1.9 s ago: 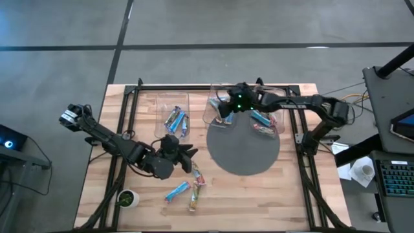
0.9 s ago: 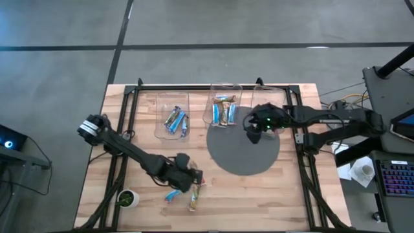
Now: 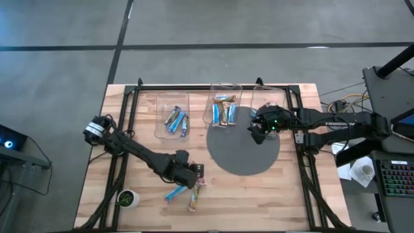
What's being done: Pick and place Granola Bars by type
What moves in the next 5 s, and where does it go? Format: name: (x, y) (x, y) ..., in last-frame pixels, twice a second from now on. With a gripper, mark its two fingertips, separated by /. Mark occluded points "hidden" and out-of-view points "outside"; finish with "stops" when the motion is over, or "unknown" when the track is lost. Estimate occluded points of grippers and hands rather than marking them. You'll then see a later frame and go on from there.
gold and red granola bar: (198, 173) (198, 173) (198, 173) (198, 172) (200, 168) (208, 149) (219, 131) (222, 127) (227, 125) (230, 125) (233, 126)
robot's left gripper: (191, 170)/(197, 170) (191, 170)/(198, 170) (193, 170)/(200, 170) (192, 166)/(199, 167) (197, 164)/(199, 164) (204, 143)/(205, 143) (216, 124)/(217, 124) (221, 119)/(222, 119) (224, 117)/(225, 117) (228, 116)/(229, 116) (231, 118)/(232, 118)
robot's right gripper: (248, 128)/(252, 122) (247, 128)/(251, 122) (247, 127)/(252, 121) (247, 128)/(251, 122) (246, 142)/(250, 137) (237, 140)/(239, 138) (234, 139)/(235, 137) (233, 138)/(234, 136) stops

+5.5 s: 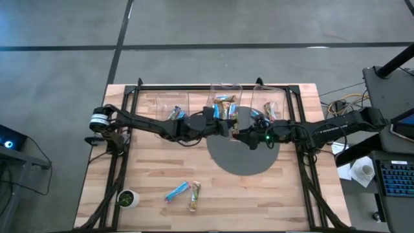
gold and red granola bar: (235, 126) (235, 127) (240, 125) (263, 115) (269, 113) (271, 113) stops
robot's left gripper: (234, 120)/(235, 120) (234, 121)/(235, 121) (232, 121)/(236, 123) (216, 134)/(221, 137) (206, 132)/(210, 135) (195, 138)/(200, 140) (193, 150)/(198, 152) (191, 162)/(195, 163) (178, 176)/(182, 180) (170, 180)/(173, 184) (167, 182)/(170, 187)
robot's right gripper: (233, 135)/(234, 132) (233, 134)/(234, 133) (234, 133)/(234, 132) (254, 121)/(255, 121) (268, 117)/(270, 117) (263, 118)/(268, 118) (250, 129)/(253, 126) (246, 160)/(248, 154) (229, 169)/(231, 166) (212, 179)/(217, 177) (197, 193)/(204, 190)

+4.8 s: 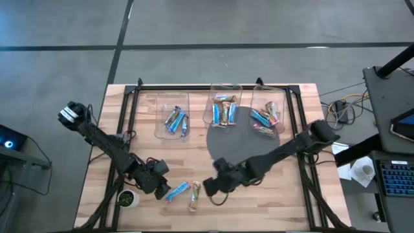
gold and green granola bar: (195, 196) hidden hidden hidden (193, 197) (194, 197) (201, 177) (209, 152) (218, 127) (226, 109) (228, 109)
robot's left gripper: (167, 183)/(170, 188) (166, 184)/(168, 189) (166, 182)/(169, 187) (166, 181)/(169, 186) (167, 180)/(170, 185) (167, 180)/(170, 184) (166, 179)/(169, 183) (166, 179)/(169, 183) (167, 178)/(170, 182) stops
robot's right gripper: (206, 184)/(212, 181) (196, 199)/(202, 195) (192, 198)/(202, 191) (194, 194)/(205, 187) (194, 195)/(203, 188) (195, 192)/(203, 185) (201, 191)/(205, 187) (201, 168)/(203, 167) (213, 117)/(215, 116) (225, 99)/(227, 98) (223, 102)/(230, 97)

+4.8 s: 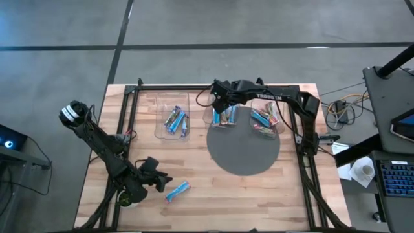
blue granola bar with pink ends: (177, 192) (177, 192) (177, 192) (177, 191) (178, 186) (183, 173) (188, 166) (191, 164) (192, 163) (191, 162) (197, 155)
robot's left gripper: (168, 176)/(171, 179) (166, 182)/(170, 186) (170, 185)/(173, 190) (173, 191)/(176, 197) (174, 190)/(174, 192) (181, 176)/(181, 177) (188, 168)/(188, 168) (193, 165)/(193, 165) (193, 165)/(194, 166) (189, 164)/(189, 164) (188, 161)/(189, 167)
robot's right gripper: (225, 102)/(230, 99) (214, 107)/(223, 99) (214, 133)/(223, 123) (218, 147)/(227, 137) (219, 154)/(228, 146) (199, 168)/(204, 162) (200, 170)/(204, 163) (198, 169)/(203, 163) (199, 164)/(201, 161) (201, 159)/(201, 159) (202, 157)/(202, 157)

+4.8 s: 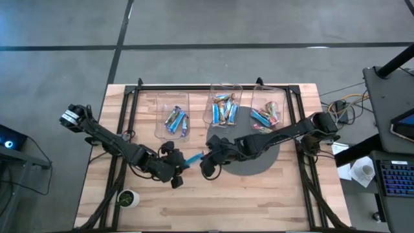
blue granola bar with pink ends: (192, 160) (207, 146) (250, 117) (254, 118) (259, 119) (262, 119) stops
robot's left gripper: (188, 164)/(189, 166) (181, 163)/(183, 171) (174, 163)/(177, 170) (173, 163)/(177, 170) (173, 164)/(177, 169) (173, 163)/(178, 169) (175, 158)/(179, 164) (191, 151)/(194, 156) (187, 136)/(185, 141) (172, 130)/(169, 135) (171, 131)/(168, 135)
robot's right gripper: (202, 158)/(202, 158) (214, 148)/(214, 148) (253, 122)/(253, 122) (272, 110)/(272, 110) (272, 111)/(272, 111) (269, 117)/(271, 116) (252, 104)/(259, 100) (246, 106)/(250, 101) (256, 111)/(258, 107) (267, 112)/(268, 108) (266, 113)/(267, 109)

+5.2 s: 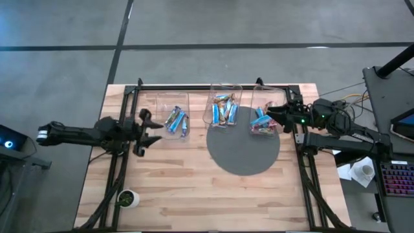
robot's left gripper: (166, 127)/(165, 135) (163, 126)/(161, 133) (164, 131)/(163, 138) (164, 132)/(163, 139) (166, 137)/(165, 144) stops
robot's right gripper: (266, 113)/(267, 109) (266, 113)/(267, 109) (266, 113)/(267, 109) (266, 113)/(267, 109) (266, 113)/(267, 109) (271, 118)/(272, 113) (266, 141)/(264, 132) (269, 147)/(267, 138) (265, 153)/(263, 145) stops

